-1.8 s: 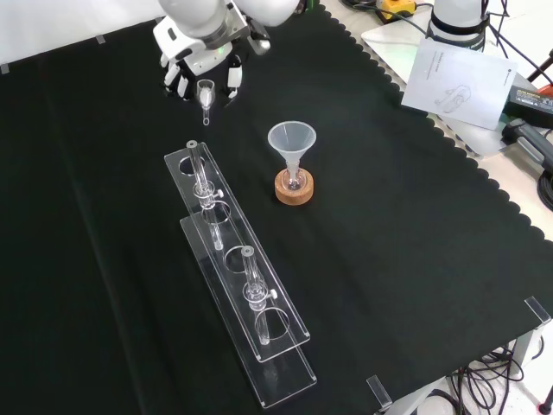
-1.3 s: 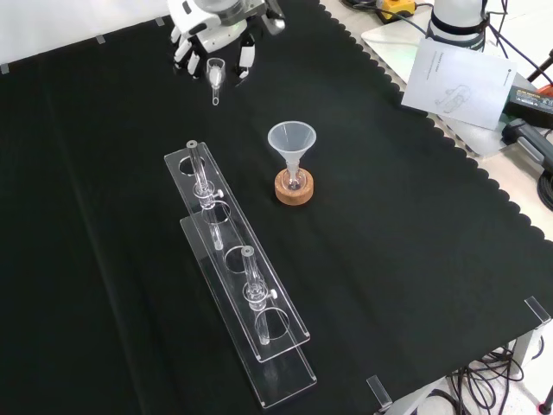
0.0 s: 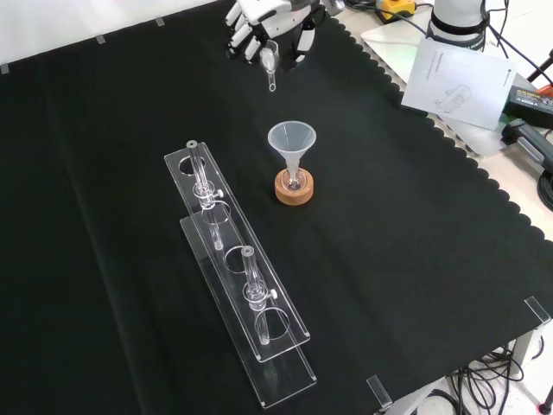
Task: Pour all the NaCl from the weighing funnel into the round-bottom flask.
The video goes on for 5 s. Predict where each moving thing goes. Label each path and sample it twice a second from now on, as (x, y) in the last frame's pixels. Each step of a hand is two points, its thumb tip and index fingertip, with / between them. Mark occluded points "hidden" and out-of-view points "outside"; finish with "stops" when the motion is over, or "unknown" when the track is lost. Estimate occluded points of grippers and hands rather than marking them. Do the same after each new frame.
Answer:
glass weighing funnel: (270, 61) (277, 74) (281, 83) (284, 79) (286, 67) (276, 79) (279, 86) (283, 94) (283, 97) (283, 99) (283, 102)
five-fingered robot hand: (288, 66)/(253, 63) (295, 76)/(260, 76) (299, 84)/(264, 85) (302, 80)/(267, 81) (304, 71)/(269, 67) (295, 78)/(259, 79) (297, 83)/(261, 87) (301, 89)/(265, 97) (301, 91)/(265, 101) (301, 92)/(264, 102) (300, 93)/(263, 105)

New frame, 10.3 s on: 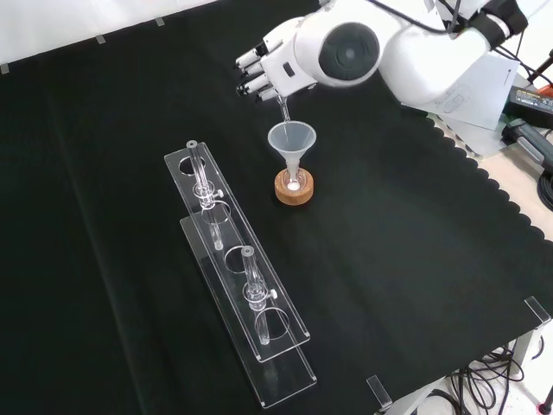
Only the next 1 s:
glass weighing funnel: (280, 96) (275, 83) (259, 54)
five-fingered robot hand: (297, 90)/(261, 100) (295, 81)/(257, 85) (279, 59)/(240, 55)

